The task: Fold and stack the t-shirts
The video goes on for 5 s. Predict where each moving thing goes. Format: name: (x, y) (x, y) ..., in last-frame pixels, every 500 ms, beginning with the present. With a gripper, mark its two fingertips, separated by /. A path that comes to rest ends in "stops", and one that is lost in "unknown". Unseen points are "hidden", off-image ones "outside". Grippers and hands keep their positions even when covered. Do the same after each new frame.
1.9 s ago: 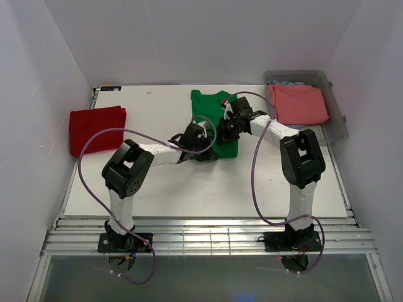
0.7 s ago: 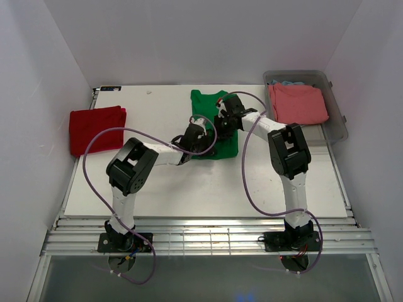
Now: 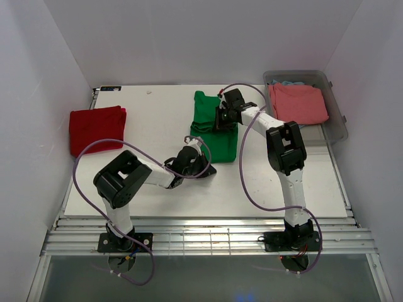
green t-shirt: (215, 128) (215, 128) (215, 128) (215, 128) (215, 128) (216, 130) (216, 131) (216, 132) (217, 137) (218, 159) (214, 159)
robot's left gripper: (215, 172)/(215, 172) (218, 180)/(218, 180) (189, 157)/(205, 154) (180, 153)/(195, 148) (185, 152)/(198, 147) (189, 156)/(191, 155) (190, 156)/(197, 154) (197, 161)/(203, 159) (200, 163)/(200, 163) (201, 192)/(201, 192) (198, 185)/(198, 185)
robot's right gripper: (214, 130)/(214, 130) (221, 112)/(221, 112) (222, 130)/(234, 130) (228, 155)/(242, 156) (228, 157)/(240, 158) (234, 161)/(236, 161) (235, 161)/(237, 161) (235, 162)/(237, 162) (236, 163)/(237, 163) (243, 188)/(244, 188) (237, 173)/(237, 173)

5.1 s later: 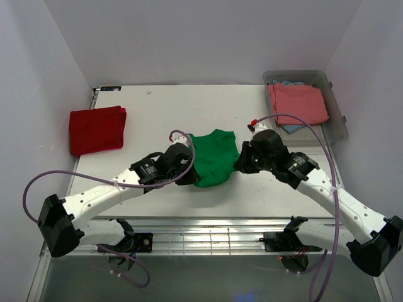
green t-shirt: (213, 158) (212, 157) (212, 154) (211, 149) stops
robot's left gripper: (199, 179)/(199, 179) (190, 162)/(190, 162) (191, 154)/(191, 154) (189, 141)/(189, 141) (184, 126)/(197, 121) (192, 115)/(192, 115) (208, 143)/(208, 143) (213, 149)/(213, 149) (213, 157)/(213, 157) (213, 157)/(213, 157) (214, 148)/(214, 148)
robot's right gripper: (235, 165)/(236, 165) (230, 151)/(230, 151) (229, 143)/(229, 143) (227, 136)/(227, 136) (227, 126)/(235, 125) (223, 118)/(223, 118) (211, 137)/(211, 137) (209, 142)/(209, 142) (210, 140)/(210, 140) (215, 118)/(215, 118) (219, 120)/(219, 120)

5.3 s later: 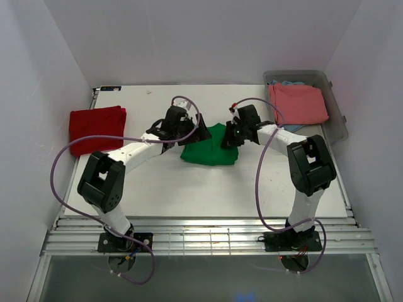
green t-shirt: (210, 145) (210, 145) (210, 146) (211, 147) (214, 147) (201, 143) (159, 130) (129, 121) (110, 116) (99, 121) (98, 126)
robot's left gripper: (194, 140)/(210, 136) (180, 149)/(194, 143) (184, 152)/(196, 146) (197, 149)/(208, 144) (210, 149)/(210, 149) (191, 144)/(192, 144) (141, 123)/(143, 122) (112, 108)/(114, 107) (95, 113)/(97, 113) (87, 127)/(91, 124) (53, 113)/(70, 100)
robot's right gripper: (222, 145)/(222, 145) (225, 150)/(225, 150) (224, 152)/(224, 152) (221, 154)/(221, 154) (221, 155)/(221, 155) (219, 154)/(225, 153) (224, 154)/(231, 153) (226, 166)/(233, 165) (229, 172)/(235, 171) (232, 174)/(239, 173) (233, 169)/(239, 168)

